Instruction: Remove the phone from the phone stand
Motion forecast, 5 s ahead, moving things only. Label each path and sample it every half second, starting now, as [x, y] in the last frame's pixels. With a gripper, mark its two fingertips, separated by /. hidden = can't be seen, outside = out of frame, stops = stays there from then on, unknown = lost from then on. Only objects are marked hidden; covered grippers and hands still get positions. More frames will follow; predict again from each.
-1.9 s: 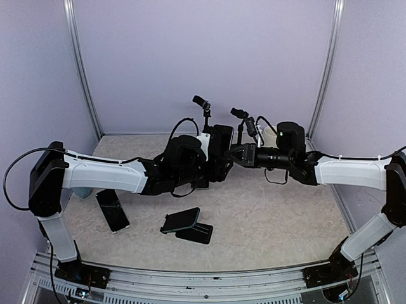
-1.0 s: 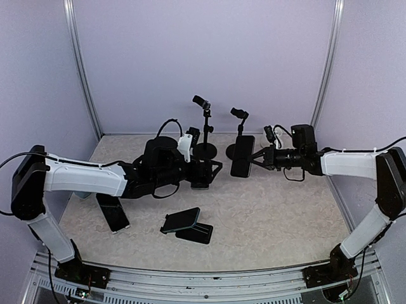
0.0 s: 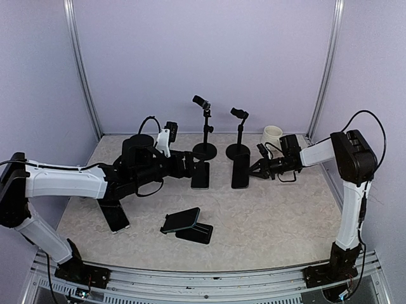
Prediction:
dark phone with teal edge: [181, 220] [181, 220] [181, 220] [181, 220] [181, 220] [181, 220] [181, 220] [182, 220] [184, 218] [190, 217] [193, 217]
black folding phone stand: [188, 229] [188, 229] [188, 229] [188, 229] [188, 229] [188, 229] [188, 229] [188, 228] [190, 225] [195, 223] [196, 222]
robot's left gripper: [184, 154]/[205, 156] [181, 154]/[201, 155] [174, 159]/[195, 160] [170, 166]/[190, 169] [162, 185]/[180, 190] [156, 185]/[174, 187] [157, 188]/[174, 189] [156, 188]/[173, 189] [162, 191]/[179, 199] [167, 205]/[184, 222] [182, 214]/[198, 234]
robot's right gripper: [247, 172]/[248, 173] [248, 172]/[248, 174] [248, 173]/[250, 176] [249, 168]/[257, 173] [244, 175]/[253, 177] [228, 224]/[233, 222] [206, 248]/[210, 244] [197, 245]/[201, 243] [202, 232]/[207, 231] [209, 221]/[214, 220] [210, 220]/[215, 220]

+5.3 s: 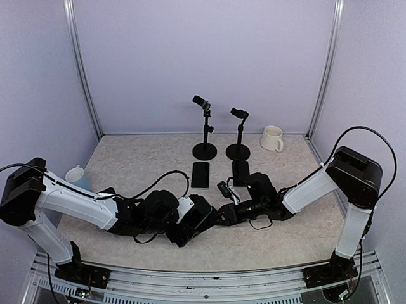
dark phone with teal edge: [193, 217] [193, 216] [193, 208] [173, 181] [163, 172] [162, 175] [162, 174] [164, 176] stops
robot's left gripper: [182, 213]/[198, 233] [185, 214]/[197, 230] [186, 207]/[199, 222] [164, 180]/[180, 185] [155, 177]/[172, 176] [155, 180]/[171, 179] [154, 178]/[170, 177] [155, 179]/[171, 178] [154, 180]/[175, 179] [155, 176]/[175, 176] [171, 173]/[188, 186]
robot's right gripper: [210, 220]/[215, 220] [210, 221]/[215, 220] [210, 221]/[215, 220] [210, 219]/[215, 218] [211, 218]/[216, 217] [212, 219]/[217, 217] [213, 217]/[218, 215] [213, 216]/[218, 214] [214, 216]/[219, 213] [214, 212]/[220, 209] [221, 198]/[232, 191]

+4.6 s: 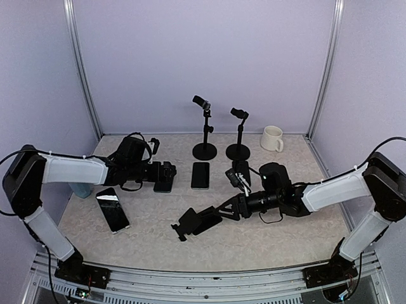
black folding phone stand: [196, 222] [196, 222] [196, 222] [196, 222] [186, 203] [174, 180] [160, 146] [166, 140] [170, 143] [170, 147] [170, 148]
robot's left gripper: [155, 172]/[176, 172] [174, 177]/[191, 191] [181, 207]/[196, 226] [181, 215]/[196, 234] [185, 214]/[196, 227] [165, 182]/[180, 189] [149, 148]/[164, 147] [158, 142]/[172, 140] [162, 146]/[176, 145] [161, 150]/[176, 149] [157, 149]/[177, 147]
robot's right gripper: [215, 212]/[221, 208] [223, 195]/[234, 187] [232, 189]/[243, 181] [232, 191]/[243, 184] [233, 191]/[244, 184] [233, 191]/[245, 183] [238, 188]/[253, 180] [246, 177]/[263, 170] [249, 179]/[266, 171] stops

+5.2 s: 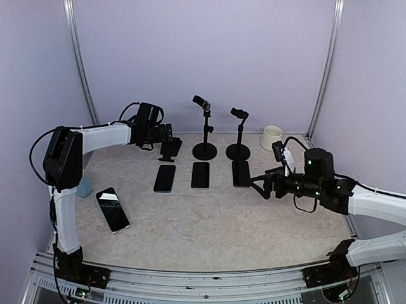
glossy black phone: [113, 210] [113, 210] [113, 210] [113, 210] [113, 210] [113, 210] [112, 210] [111, 198] [114, 176] [121, 171] [126, 173]
robot's left gripper: [149, 137]/[171, 134] [133, 142]/[158, 138] [108, 161]/[134, 151] [97, 204]/[122, 192] [99, 211]/[123, 200] [100, 215]/[122, 205] [103, 214]/[121, 207] [102, 203]/[121, 197] [102, 176]/[120, 172] [116, 170]/[133, 170] [118, 168]/[133, 169]
robot's right gripper: [249, 181]/[266, 173] [249, 178]/[267, 172] [244, 177]/[261, 172] [240, 180]/[255, 176] stops

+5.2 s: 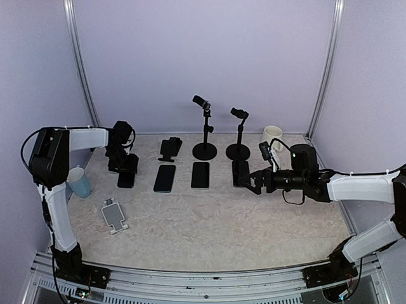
white and grey phone stand: [114, 216] [114, 216] [114, 216] [114, 216] [114, 216] [114, 216] [114, 216] [114, 216] [115, 213] [117, 192] [124, 157]
robot's left gripper: [121, 171]/[136, 172] [123, 174]/[138, 175] [125, 174]/[142, 177] [121, 168]/[142, 170] [106, 157]/[130, 152] [102, 201]/[128, 194] [99, 217]/[124, 209] [102, 218]/[125, 210] [105, 218]/[121, 212] [108, 192]/[126, 189] [115, 153]/[131, 151]

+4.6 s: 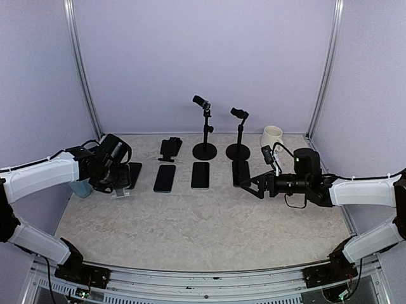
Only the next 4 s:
white and grey phone stand: [119, 182] [127, 147] [135, 134] [136, 142] [138, 147] stops
robot's left gripper: [110, 182]/[127, 178] [118, 148]/[133, 146] [127, 132]/[141, 132] [128, 142]/[141, 143] [132, 145]/[144, 146] [131, 148]/[147, 148] [124, 131]/[143, 129] [126, 120]/[147, 117] [142, 149]/[163, 149]
robot's right gripper: [241, 185]/[252, 180] [241, 185]/[252, 180] [241, 185]/[252, 180] [241, 187]/[252, 183] [240, 187]/[251, 182] [239, 183]/[250, 179] [241, 172]/[254, 167] [261, 151]/[276, 149] [276, 160]/[290, 160]

